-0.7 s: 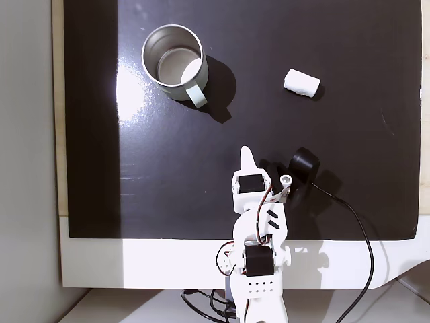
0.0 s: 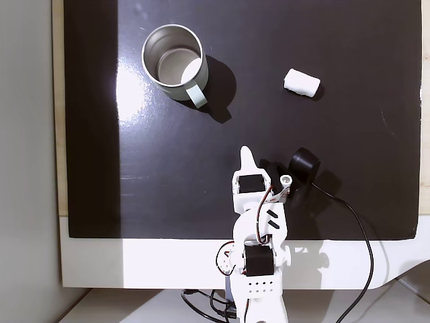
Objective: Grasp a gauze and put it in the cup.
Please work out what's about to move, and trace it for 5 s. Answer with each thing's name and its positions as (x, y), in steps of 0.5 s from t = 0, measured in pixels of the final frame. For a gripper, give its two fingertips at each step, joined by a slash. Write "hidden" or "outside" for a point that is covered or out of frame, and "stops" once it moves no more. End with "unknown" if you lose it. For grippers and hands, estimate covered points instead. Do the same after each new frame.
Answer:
white gauze roll: (302, 83) (302, 83) (302, 83) (302, 83) (302, 83) (302, 83) (300, 85) (297, 88) (300, 74) (274, 61) (222, 53)
gripper: (247, 148)/(247, 148) (259, 153)/(259, 153) (276, 133)/(276, 133) (290, 107)/(305, 87) (299, 100)/(317, 77) (305, 101)/(322, 79) (299, 99)/(314, 76) (296, 97)/(302, 88) (301, 86)/(304, 81) (299, 66)/(302, 60) (218, 49)/(219, 43)

